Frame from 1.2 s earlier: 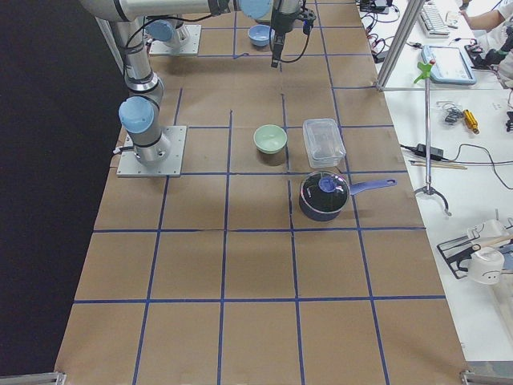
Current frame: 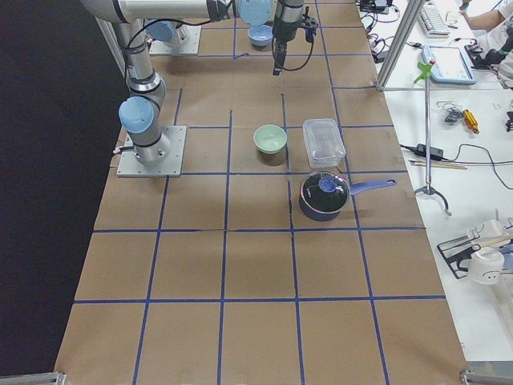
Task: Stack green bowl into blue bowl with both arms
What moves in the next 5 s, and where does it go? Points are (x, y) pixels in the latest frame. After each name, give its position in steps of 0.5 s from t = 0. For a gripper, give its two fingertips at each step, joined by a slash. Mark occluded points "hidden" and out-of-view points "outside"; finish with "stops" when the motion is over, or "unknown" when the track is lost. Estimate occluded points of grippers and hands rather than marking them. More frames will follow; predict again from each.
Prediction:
green bowl: (270, 139) (270, 139) (270, 139) (270, 139) (270, 139) (270, 139) (270, 138) (271, 136) (272, 123) (274, 103) (279, 89)
blue bowl: (261, 35) (261, 35) (261, 35) (261, 35) (265, 35) (268, 35) hidden hidden hidden (281, 82) (281, 82)
left gripper: outside outside outside (262, 43)/(263, 39) (265, 43)/(266, 40) (268, 43)/(269, 40) (272, 56)/(273, 52) (276, 72)/(277, 69) (278, 82)/(279, 78) (280, 86)/(281, 81) outside
right gripper: (275, 75)/(278, 72) (271, 99)/(274, 96) (267, 123)/(271, 119) (264, 143)/(268, 139) (264, 150)/(267, 145) (264, 157)/(267, 151) (267, 155)/(269, 150) (270, 151)/(273, 147) (273, 136)/(276, 133) (275, 116)/(278, 112) (279, 101)/(281, 97)

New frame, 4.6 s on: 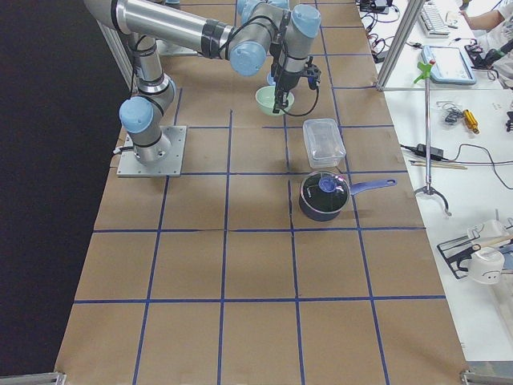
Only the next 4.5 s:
green bowl: (274, 100) (279, 87) (285, 74) (285, 68) (284, 64) (283, 72) (282, 75) (282, 78) stops
right gripper: (276, 113)/(278, 109) (280, 99)/(282, 96) (284, 86)/(286, 82) (284, 79)/(285, 76) (283, 75)/(284, 72) (282, 82)/(284, 79) (283, 80)/(285, 76) (283, 77)/(286, 73) (278, 73)/(281, 69) (270, 68)/(273, 65)

